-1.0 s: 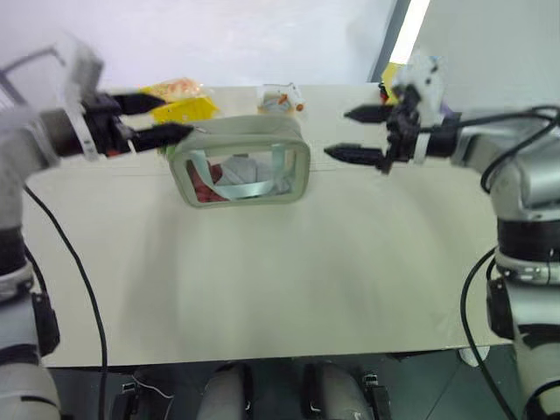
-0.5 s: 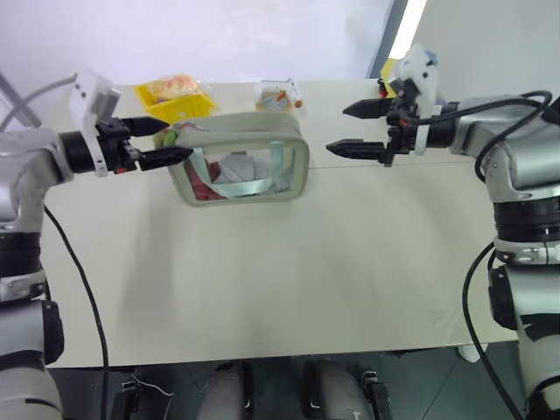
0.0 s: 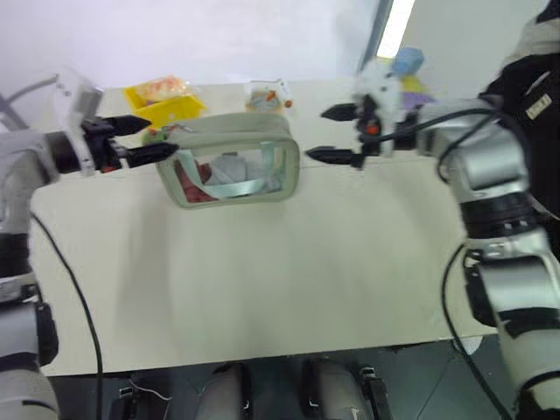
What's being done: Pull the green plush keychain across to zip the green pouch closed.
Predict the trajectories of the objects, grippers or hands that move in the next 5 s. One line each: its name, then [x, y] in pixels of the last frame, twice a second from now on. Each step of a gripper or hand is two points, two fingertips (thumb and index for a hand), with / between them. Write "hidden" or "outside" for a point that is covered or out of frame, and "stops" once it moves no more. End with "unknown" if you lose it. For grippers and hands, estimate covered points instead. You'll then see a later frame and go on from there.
green pouch: [228, 160] [238, 159] [264, 171] [274, 178] [271, 182] [268, 185] [268, 186] [267, 186] [266, 186] stops
green plush keychain: [159, 141] [170, 142] [192, 163] [204, 162] [201, 160] [199, 157] [200, 160] [200, 160] [204, 157] [225, 151] [246, 145]
left gripper: [179, 147]/[153, 123] [185, 168]/[155, 141] [169, 155]/[137, 130] [171, 149]/[141, 124] [179, 146]/[151, 120] [187, 144]/[161, 117] [194, 147]/[173, 125] [200, 157]/[186, 140] [202, 159]/[196, 150] [202, 156]/[192, 133] [201, 153]/[188, 117]
right gripper: [304, 152]/[320, 115] [255, 167]/[265, 136] [288, 161]/[296, 147] [304, 179]/[311, 160] [306, 190]/[313, 165] [309, 201]/[316, 171] [308, 199]/[315, 180] [306, 198]/[313, 185] [305, 197]/[312, 187] [303, 191]/[310, 181] [302, 186]/[309, 176]
human hand: outside [501, 152]/[507, 161] [523, 157]/[530, 167] [513, 154]/[521, 164] [510, 156]/[517, 166] [507, 157]/[514, 167] [503, 158]/[511, 167] [495, 156]/[503, 165] [493, 157]/[502, 166] [489, 151]/[497, 160] [485, 145]/[492, 154]

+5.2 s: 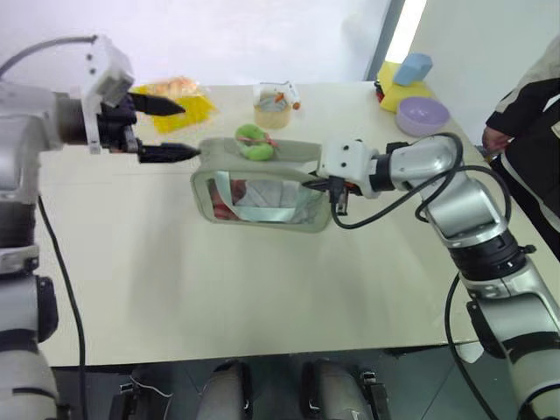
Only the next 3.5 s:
green pouch: [262, 184] [263, 185] [266, 186] [267, 187] [268, 188] [269, 187] [276, 187] [277, 189]
green plush keychain: [255, 143] [254, 145] [254, 147] [253, 150] [253, 151] [285, 128] [372, 148] [359, 200]
left gripper: [201, 152]/[186, 110] [206, 176]/[194, 146] [210, 184]/[201, 168] [213, 188]/[206, 180] [213, 188]/[206, 180] [214, 187]/[207, 179] [220, 187]/[214, 179] [222, 188]/[216, 180]
right gripper: [301, 184]/[308, 173] [292, 168]/[299, 155] [283, 148]/[289, 131] [269, 141]/[275, 123] [248, 153]/[257, 137] [286, 126]/[290, 120] [377, 153]/[380, 146] [355, 201]/[357, 193]
human hand: [483, 143]/[490, 151] [494, 150]/[500, 158] [509, 159]/[515, 167] [508, 161]/[515, 170] [481, 151]/[492, 163] outside outside [501, 159]/[508, 169]

